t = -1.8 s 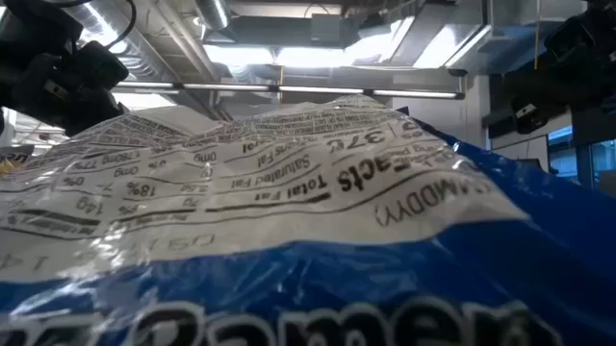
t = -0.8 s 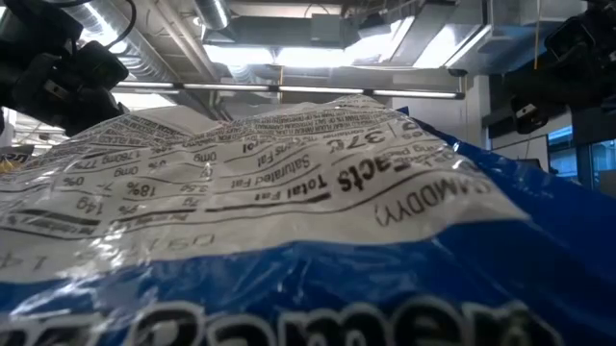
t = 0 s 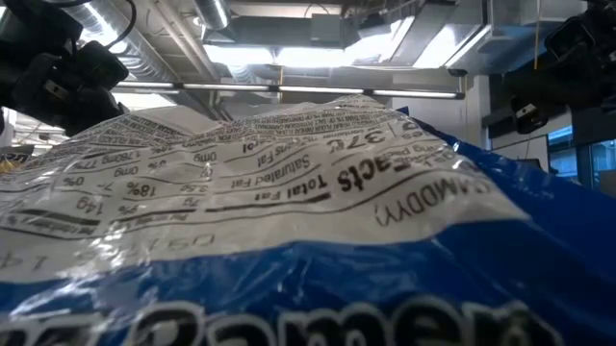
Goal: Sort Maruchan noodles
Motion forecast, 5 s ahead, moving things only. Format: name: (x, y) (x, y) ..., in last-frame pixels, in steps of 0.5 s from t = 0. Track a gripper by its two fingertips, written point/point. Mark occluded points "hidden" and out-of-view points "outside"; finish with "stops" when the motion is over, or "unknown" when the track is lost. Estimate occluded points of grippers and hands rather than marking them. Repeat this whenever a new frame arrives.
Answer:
robot's left gripper: (156, 141)/(156, 141) (174, 100)/(174, 100) (183, 70)/(183, 69) (206, 74)/(205, 74) (229, 102)/(229, 102) (245, 115)/(245, 115) (292, 143)/(292, 142) (323, 196)/(323, 196) (319, 224)/(319, 224) stops
robot's right gripper: (509, 87)/(509, 87) (502, 65)/(502, 65) (477, 78)/(477, 78) (442, 83)/(442, 83) (408, 123)/(411, 140) (370, 166)/(380, 188) (359, 190)/(369, 213) (357, 195)/(369, 215) (353, 185)/(364, 210) (339, 198)/(351, 225) (343, 204)/(356, 228)

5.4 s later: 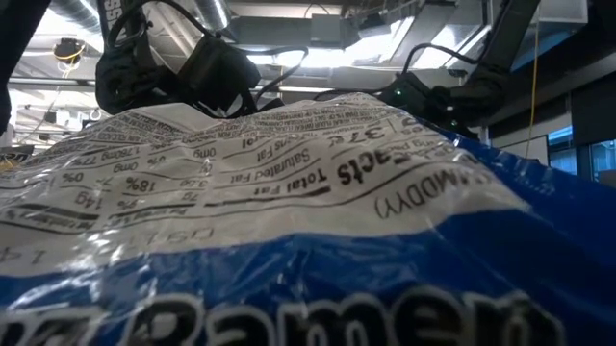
robot's left gripper: (318, 225)/(318, 225) (319, 222)/(319, 222) (292, 173)/(292, 173) (254, 134)/(254, 134) (252, 139)/(252, 139) (257, 136)/(257, 136) (257, 136)/(257, 136) (260, 131)/(260, 131) stops
robot's right gripper: (339, 206)/(350, 232) (336, 207)/(338, 214) (337, 187)/(337, 187) (347, 101)/(347, 101) (344, 87)/(344, 87) (339, 137)/(339, 137) (327, 155)/(327, 155) (331, 167)/(331, 166) (331, 179)/(330, 179) (331, 180)/(330, 177) (332, 152)/(331, 144)

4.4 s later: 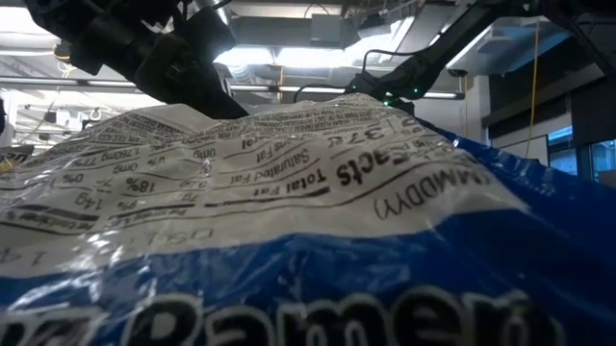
blue ramen packet: (294, 226) (294, 226) (294, 226) (294, 226) (294, 226) (292, 230) (283, 248) (274, 267) stops
red and yellow ramen packet: hidden hidden hidden hidden hidden hidden hidden (345, 206) (349, 205) (379, 202) (420, 204)
robot's left gripper: (260, 130)/(260, 130) (259, 129)/(259, 129) (268, 118)/(267, 117) (266, 88)/(259, 67) (215, 105)/(200, 73) (224, 161)/(202, 130) (236, 167)/(217, 142) (242, 165)/(230, 137) (287, 154)/(283, 123) (316, 215)/(324, 205) (321, 180)/(328, 165)
robot's right gripper: (331, 180)/(331, 179) (334, 166)/(333, 158) (357, 83)/(351, 87) (420, 46)/(400, 67) (450, 51)/(432, 94) (407, 61)/(384, 107) (401, 198)/(384, 194) (394, 150)/(396, 148) (437, 216)/(430, 212) (468, 222)/(451, 226) (469, 96)/(449, 127)

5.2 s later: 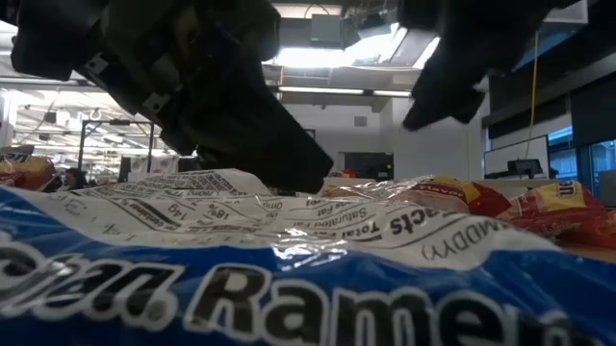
red and yellow ramen packet: (420, 204) (420, 204) (425, 203) (430, 201) (429, 199) (424, 196) (395, 158) (364, 116) (355, 91) (356, 82) (348, 108)
robot's left gripper: (319, 183)/(326, 168) (314, 188)/(320, 175) (311, 244)/(318, 244) (320, 241)/(328, 239) (320, 234)/(328, 233) (309, 184)/(309, 172) (261, 93)/(249, 76) (236, 92)/(226, 80) (243, 76)/(238, 68) stops
robot's right gripper: (410, 108)/(405, 131) (402, 158)/(407, 203) (392, 178)/(400, 227) (385, 181)/(394, 225) (385, 200)/(388, 217) (390, 193)/(391, 206) (380, 139)/(379, 151) (361, 90)/(361, 99) (352, 65)/(353, 69) (356, 70)/(357, 68) (339, 110)/(337, 105)

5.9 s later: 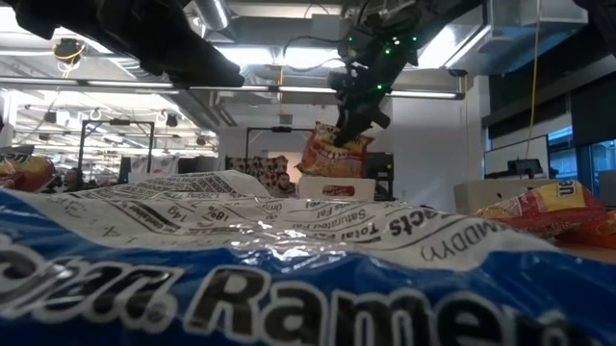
red and yellow ramen packet: (329, 186) (342, 187) (354, 188) (359, 189) (358, 189) stops
red and yellow ramen packet: (335, 154) (340, 163) (345, 173) (346, 184) (344, 189) stops
white cardboard box: (337, 194) (347, 195) (357, 195) (362, 195) (361, 195) stops
robot's left gripper: (243, 81)/(238, 73) (242, 81)/(238, 72) (242, 82)/(238, 73) (242, 81)/(238, 72) (241, 79)/(234, 68) (238, 75)/(229, 63) (239, 74)/(230, 61) (236, 86)/(226, 72) (198, 87)/(181, 67) (100, 96)/(72, 78) outside
robot's right gripper: (337, 145)/(334, 142) (339, 162)/(336, 159) (345, 166)/(342, 162) (349, 182)/(345, 178) (343, 185)/(339, 182) (345, 181)/(337, 169) (330, 127)/(328, 118) (318, 89)/(318, 90) (314, 48)/(320, 84) (340, 15)/(343, 71) (339, 28)/(343, 80)

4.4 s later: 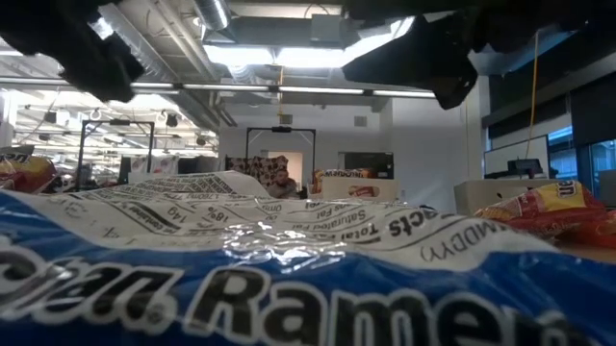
red and yellow ramen packet: (14, 175) (14, 175) (14, 175) (13, 177) (16, 177) (60, 148) (122, 123) (170, 123) (197, 117) (204, 119) (208, 119)
robot's left gripper: (128, 99)/(100, 75) (12, 104)/outside outside outside outside (60, 114)/(59, 114) (141, 79)/(141, 79) (165, 85)/(165, 85) (189, 75)/(189, 75) (193, 75)/(193, 75) (194, 71)/(190, 68)
robot's right gripper: (343, 17)/(344, 73) (339, 21)/(343, 75) (337, 41)/(343, 90) (337, 45)/(343, 91) (336, 47)/(343, 92) (340, 46)/(344, 93) (331, 44)/(340, 96) outside/(274, 53) (192, 23)/(217, 68) (194, 60)/(215, 93) (205, 80)/(211, 90)

